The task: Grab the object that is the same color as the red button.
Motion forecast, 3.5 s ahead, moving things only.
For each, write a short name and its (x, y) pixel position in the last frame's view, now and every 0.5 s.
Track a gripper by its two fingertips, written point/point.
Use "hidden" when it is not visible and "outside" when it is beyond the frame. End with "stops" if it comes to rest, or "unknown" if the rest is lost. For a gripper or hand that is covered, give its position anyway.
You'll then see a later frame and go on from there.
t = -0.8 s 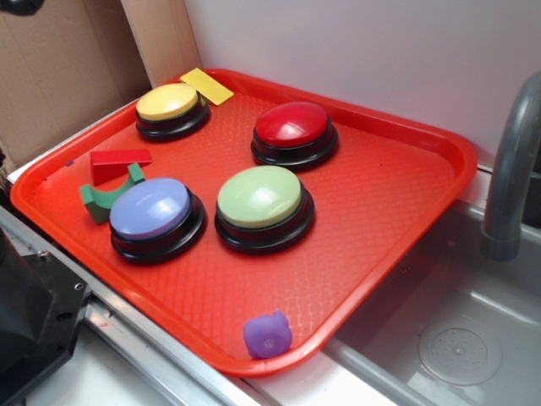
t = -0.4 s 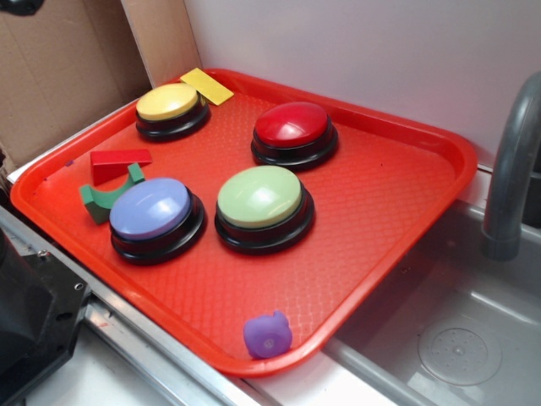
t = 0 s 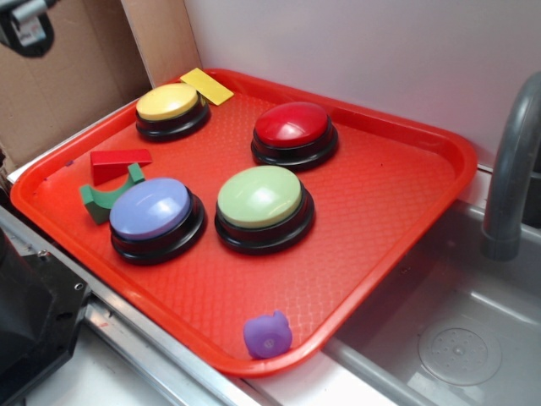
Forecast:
red triangular block: (116, 163) (116, 163) (116, 163) (116, 163) (114, 162) (117, 139) (120, 116) (124, 93)
robot's right gripper: (15, 35)/(46, 55) (47, 86)/(68, 113) (81, 117)/(97, 149) (99, 138)/(110, 170) (99, 154)/(110, 182) (103, 160)/(112, 181) (91, 147)/(105, 164) (106, 99)/(131, 110)

